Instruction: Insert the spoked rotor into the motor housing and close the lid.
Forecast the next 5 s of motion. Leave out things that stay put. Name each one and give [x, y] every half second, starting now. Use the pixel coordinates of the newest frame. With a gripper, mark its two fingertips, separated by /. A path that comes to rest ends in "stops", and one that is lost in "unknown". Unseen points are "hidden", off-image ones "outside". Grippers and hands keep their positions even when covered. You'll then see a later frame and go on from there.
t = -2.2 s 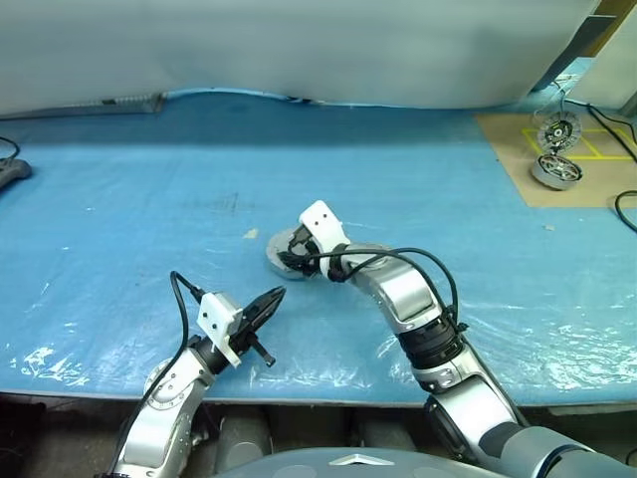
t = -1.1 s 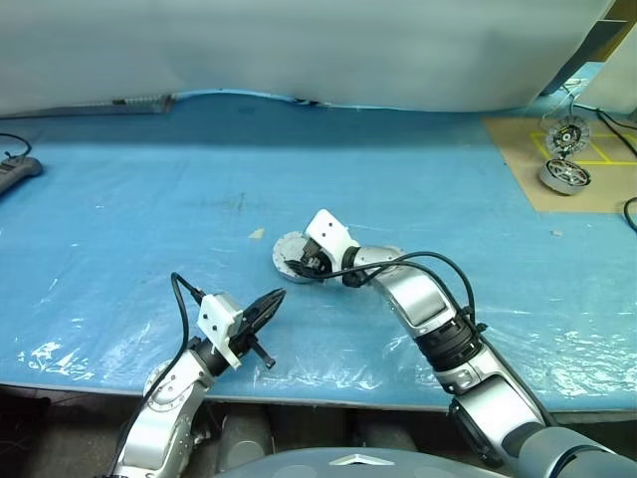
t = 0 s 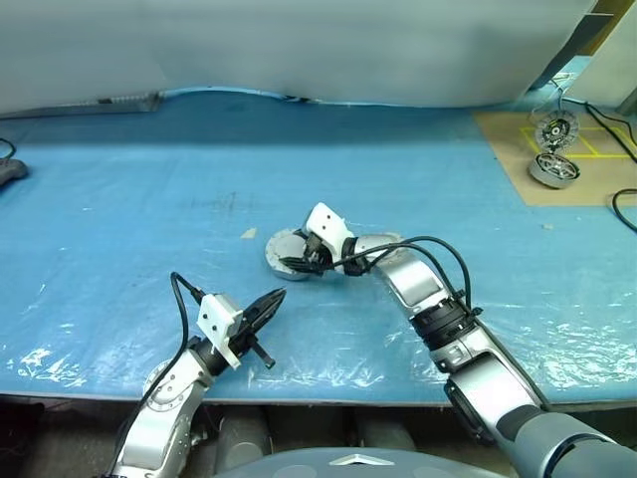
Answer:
left gripper: [283, 288]/[286, 292] [282, 288]/[285, 292] [282, 288]/[285, 292] [281, 289]/[284, 293] [274, 263]/[277, 267] [273, 252]/[276, 256] [258, 246]/[261, 250] [257, 248]/[260, 252] [259, 241]/[262, 245] [257, 234]/[260, 238] [247, 241]/[250, 245]

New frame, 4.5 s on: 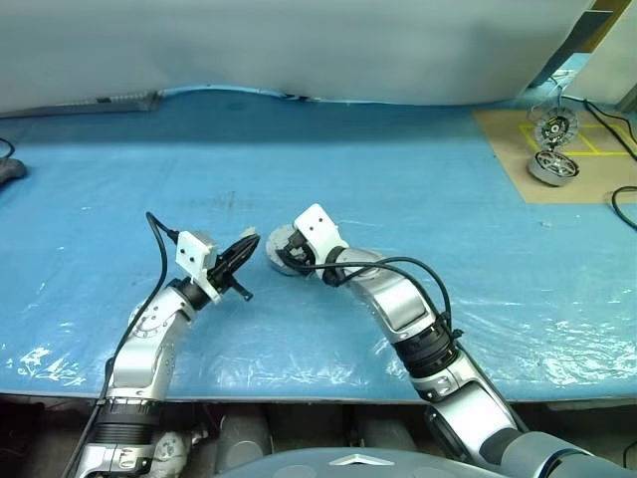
round silver motor housing: [291, 250] [294, 249] [292, 250] [294, 250] [297, 250] [300, 249] [302, 248] [302, 248] [300, 238] [304, 214] [301, 194]
left gripper: [257, 234]/[260, 238] [247, 241]/[250, 245] [264, 204]/[266, 209] [270, 217]/[271, 222] [277, 230]/[277, 235] [282, 237]/[281, 242] [283, 235]/[282, 240] [283, 235]/[281, 240] [275, 229]/[274, 237] [264, 213]/[265, 228] [262, 200]/[266, 224]
right gripper: [277, 250]/[296, 230] [280, 250]/[302, 231] [279, 251]/[301, 232] [280, 252]/[304, 233] [281, 253]/[308, 234] [290, 253]/[319, 235] [303, 252]/[322, 255] [305, 249]/[316, 262] [311, 242]/[319, 256] [314, 220]/[322, 235] [311, 201]/[319, 218]

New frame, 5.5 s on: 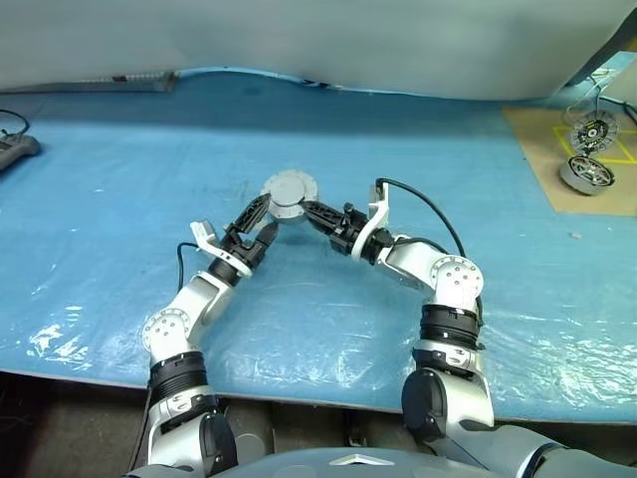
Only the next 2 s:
round silver motor housing: [290, 196] [279, 212] [280, 207] [282, 189] [277, 193]
left gripper: [270, 193]/[277, 222] [273, 203]/[274, 235] [275, 197]/[273, 223] [281, 177]/[275, 202] [282, 175]/[271, 204]
right gripper: [301, 203]/[310, 220] [292, 220]/[301, 236] [298, 234]/[304, 245] [325, 251]/[360, 233] [321, 257]/[356, 237]

